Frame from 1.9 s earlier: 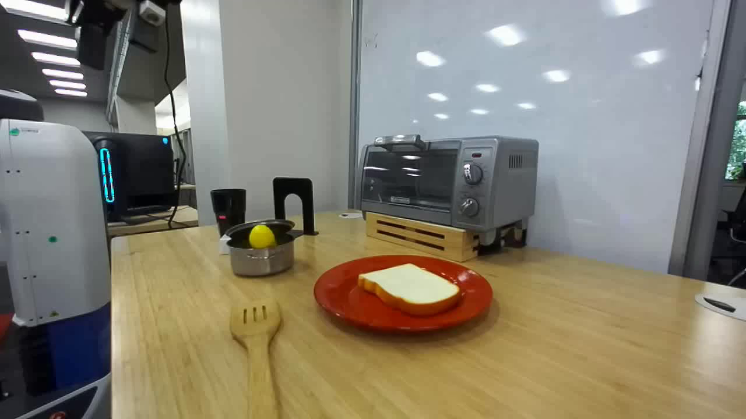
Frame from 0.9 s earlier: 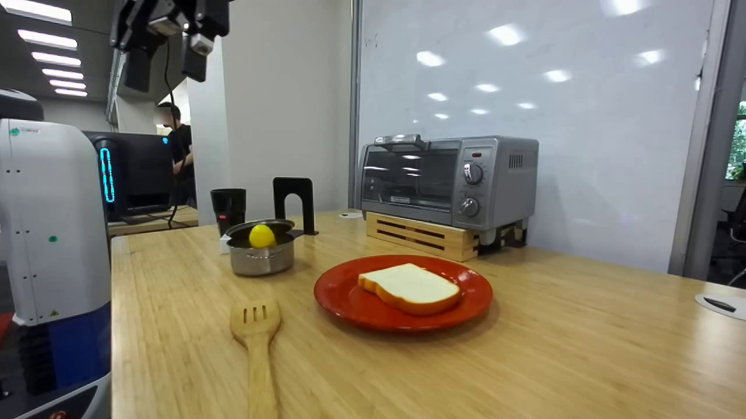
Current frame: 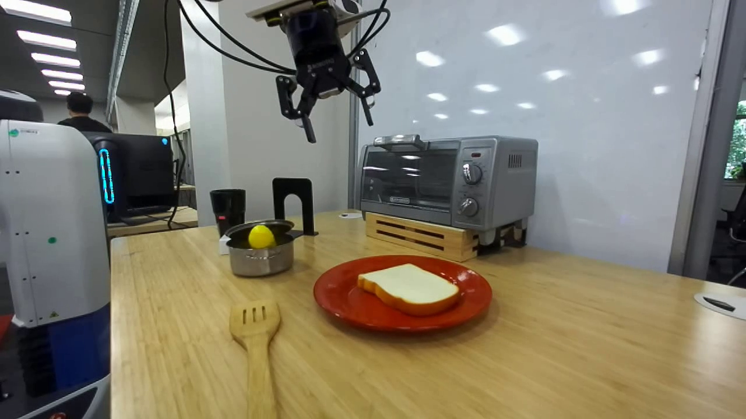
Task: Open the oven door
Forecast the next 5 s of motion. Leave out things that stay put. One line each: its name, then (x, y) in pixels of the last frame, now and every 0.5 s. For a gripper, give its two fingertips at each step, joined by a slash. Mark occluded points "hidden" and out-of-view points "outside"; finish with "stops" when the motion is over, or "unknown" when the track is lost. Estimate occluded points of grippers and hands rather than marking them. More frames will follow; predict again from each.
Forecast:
black robot gripper: (312, 142)/(371, 125) (323, 116)/(373, 100) (324, 114)/(373, 98) (344, 126)/(385, 107) (366, 140)/(398, 118) (371, 147)/(402, 126) (374, 152)/(404, 132) (374, 156)/(405, 138) (368, 155)/(400, 139) (362, 155)/(395, 141) (373, 162)/(403, 144)

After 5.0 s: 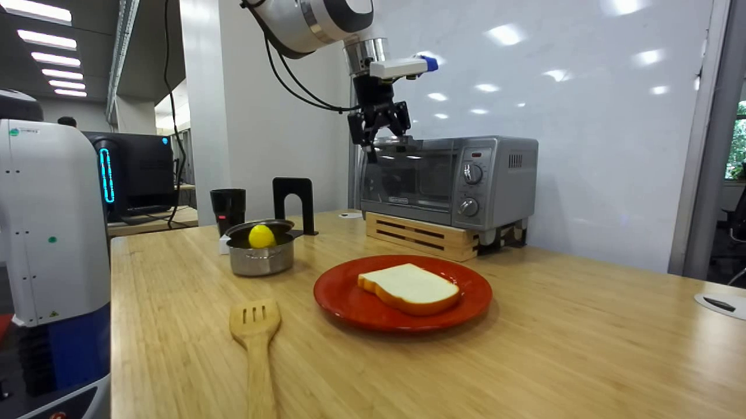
black robot gripper: (373, 162)/(403, 144) (383, 164)/(396, 156) (381, 164)/(393, 157) (379, 165)/(390, 156) (377, 165)/(387, 156) (371, 159)/(384, 147) (366, 152)/(380, 139) (363, 159)/(377, 144) (361, 166)/(373, 149) (357, 170)/(368, 156) (358, 175)/(369, 161)

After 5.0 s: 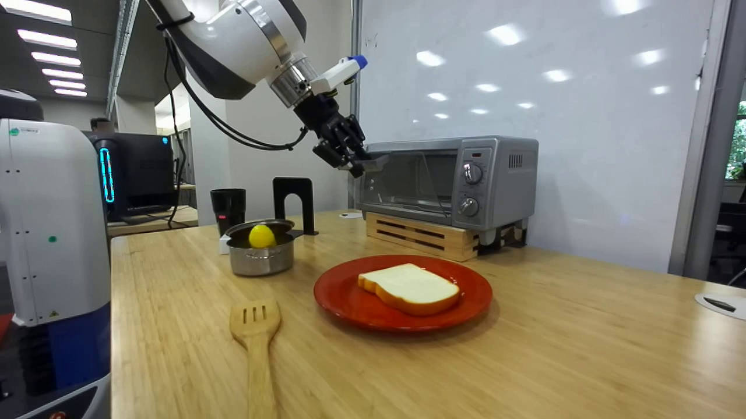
glass oven door: (392, 184) (391, 185) (390, 185) (389, 187) (386, 191) (384, 197) (382, 202) (381, 206) (379, 211) stops
black robot gripper: (358, 175)/(369, 161) (361, 185)/(371, 172) (359, 188)/(368, 175) (354, 192)/(362, 177) (350, 200)/(357, 181) (345, 209)/(352, 191) (340, 218)/(348, 200) (337, 226)/(347, 205) (333, 237)/(344, 214) stops

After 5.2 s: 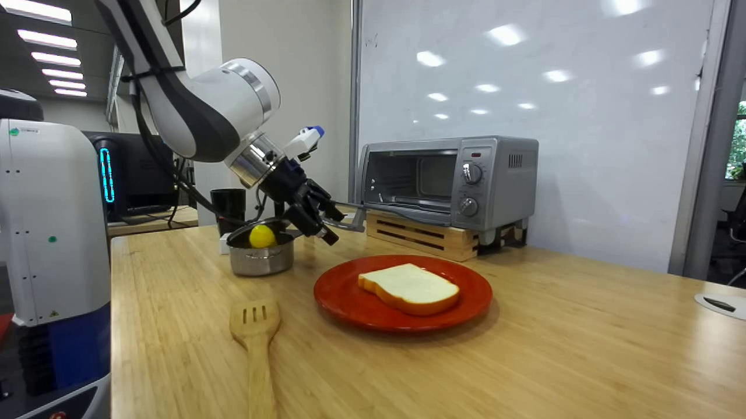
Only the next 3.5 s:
glass oven door: (378, 215) (376, 212) (375, 209) (373, 207) (367, 208) (360, 219) (359, 233) (359, 233)
black robot gripper: (333, 242)/(343, 219) (331, 235)/(340, 215) (328, 227)/(337, 211) (324, 222)/(334, 208) (312, 218)/(325, 204) (283, 211)/(301, 196) (243, 203)/(271, 183) (220, 185)/(261, 165)

